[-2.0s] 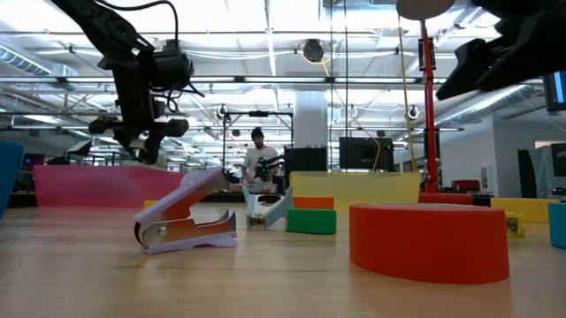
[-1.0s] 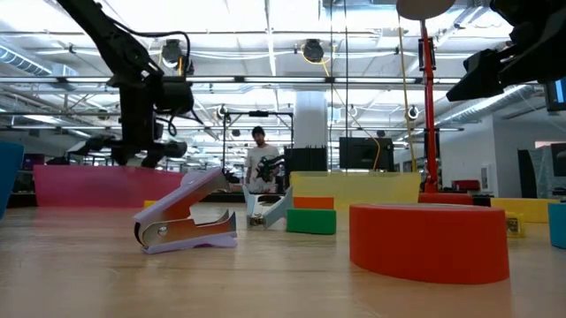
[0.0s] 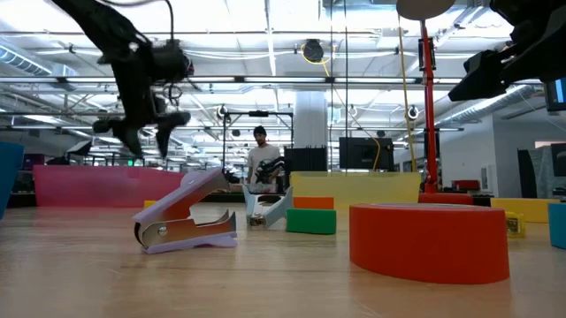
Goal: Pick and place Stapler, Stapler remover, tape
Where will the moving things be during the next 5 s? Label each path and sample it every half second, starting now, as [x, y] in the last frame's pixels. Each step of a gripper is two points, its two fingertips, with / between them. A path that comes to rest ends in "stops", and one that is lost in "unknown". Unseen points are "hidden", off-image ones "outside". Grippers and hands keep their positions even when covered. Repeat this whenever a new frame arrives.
robot's left gripper: [147, 160]/[168, 158] [180, 133]/[184, 126] [176, 155]/[167, 161] [182, 189]/[177, 200] [181, 192]/[176, 199] [177, 192]/[168, 199] [176, 199]/[166, 207] [184, 225]/[177, 233] [182, 226]/[177, 231] [193, 193]/[185, 199] [150, 196]/[137, 202]
robot's right gripper: [496, 78]/[451, 97] [498, 76]/[452, 93] [499, 63]/[453, 84] [498, 59]/[452, 81] stops

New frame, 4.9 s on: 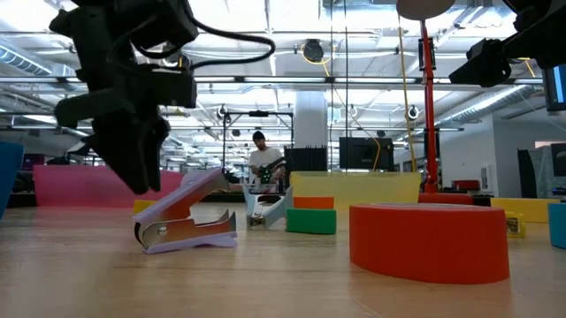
small orange-yellow block: [148, 208] [151, 208] [154, 208] hidden [156, 131] [112, 152] [108, 172] [108, 173] [106, 182] [103, 199] [103, 199]
robot's left gripper: [159, 193]/[147, 197] [152, 202]/[136, 210] [162, 216]/[146, 228] [165, 218]/[162, 220] [154, 124]/[155, 128] [107, 163]/[109, 167] [104, 174]/[106, 177] [106, 181]/[108, 183] [105, 179]/[109, 184] [132, 163]/[140, 165] [231, 121]/[231, 115]
robot's right gripper: [497, 55]/[452, 80] [497, 55]/[452, 80] [497, 61]/[453, 85] [498, 67]/[454, 90] [496, 60]/[452, 85] [496, 59]/[452, 85] [496, 60]/[452, 85] [507, 56]/[457, 84] [506, 53]/[456, 82] [505, 49]/[455, 79] [505, 48]/[455, 80]

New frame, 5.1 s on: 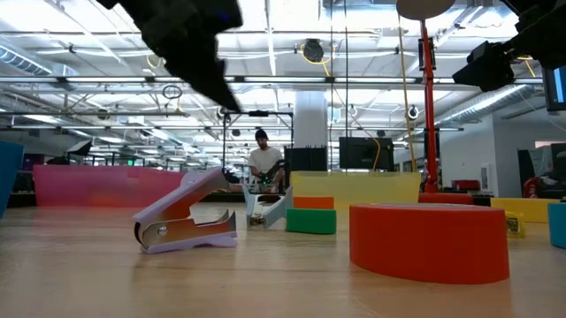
small green block: [311, 221] [311, 221] [311, 221] [313, 220] [317, 219] [318, 219] [331, 185] [216, 91] [132, 133] [96, 166] [92, 169]
robot's left gripper: [244, 113]/[241, 109] [291, 168]/[284, 175] [320, 161]/[310, 162] [323, 204]/[312, 216] [323, 205]/[317, 213] [323, 232]/[322, 240] [343, 185]/[343, 185] [219, 96]/[220, 99] [133, 139]/[135, 142] [90, 170]/[93, 173] [86, 173]/[90, 175]
robot's right gripper: [505, 48]/[455, 80] [501, 35]/[452, 71] stops

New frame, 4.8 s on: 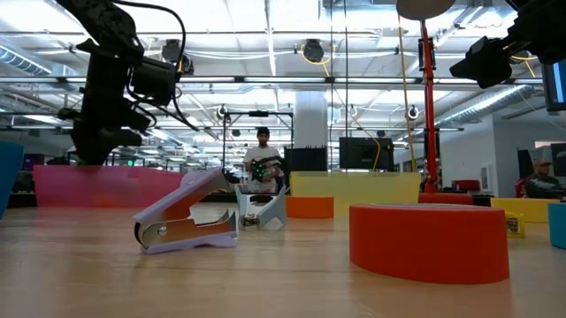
small green block: [90, 168] [96, 170] [97, 185] hidden hidden hidden hidden hidden hidden hidden hidden
robot's left gripper: [85, 173]/[90, 176] [93, 174]/[97, 177] [92, 183]/[95, 187] [95, 184]/[102, 191] [133, 165]/[143, 169] [232, 126]/[239, 120] [260, 109]/[264, 96] stops
robot's right gripper: [502, 38]/[453, 72] [502, 38]/[453, 72] [502, 37]/[453, 73] [502, 37]/[453, 72] [502, 37]/[453, 72] [497, 25]/[448, 61] [466, 76]/[428, 90] [525, 180]/[469, 184] [552, 170]/[471, 172] [534, 206]/[454, 192] [539, 236]/[449, 216]

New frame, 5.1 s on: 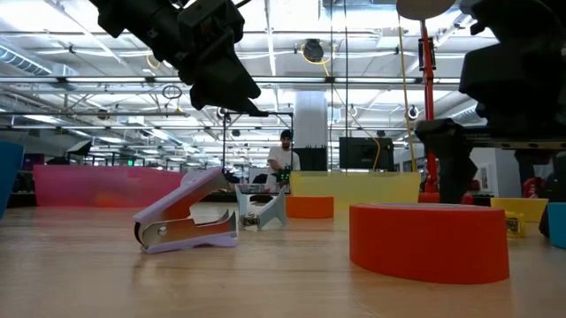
yellow mini stapler: [509, 223] hidden hidden hidden hidden [366, 65] [365, 63] [365, 59] [364, 62] [363, 65] [363, 67]
robot's left gripper: [258, 110]/[262, 96] [258, 110]/[262, 96] [258, 110]/[262, 96] [279, 56]/[277, 43] [325, 42]/[330, 45] [349, 42]/[357, 50] [358, 48]/[365, 53] [361, 56]/[364, 58] [365, 51]/[367, 52] [369, 35]/[372, 38] [361, 56]/[362, 60]
robot's right gripper: [536, 238]/[446, 217] [506, 234]/[454, 221] [484, 228]/[471, 225] [395, 113]/[388, 113] [370, 62]/[364, 68] [364, 65]/[359, 72] [362, 61]/[358, 69] [362, 59]/[357, 67] [364, 57]/[360, 65] [360, 62]/[355, 70] [362, 61]/[358, 70]

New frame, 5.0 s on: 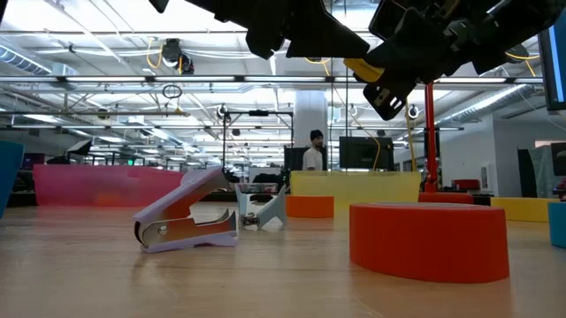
yellow mini stapler: [363, 67] [365, 57] [367, 64] [367, 61] [367, 67] [364, 70] [306, 93] [247, 116] [195, 136] [168, 139] [141, 142]
robot's left gripper: [361, 56]/[362, 60] [354, 68]/[355, 75] [357, 57]/[360, 65] [364, 43]/[366, 49] [366, 50]/[367, 52] [362, 58]/[363, 60] [354, 69]/[354, 71] [310, 89]/[311, 93] [183, 143]/[184, 148] [149, 167]/[151, 171] [148, 140]/[150, 142]
robot's right gripper: [362, 61]/[358, 70] [362, 56]/[357, 65] [363, 62]/[359, 70] [361, 60]/[357, 68] [362, 62]/[358, 70] [361, 62]/[356, 71] [359, 60]/[352, 73] [360, 58]/[352, 76] [363, 60]/[353, 79] [365, 67]/[356, 85] [366, 69]/[356, 87]

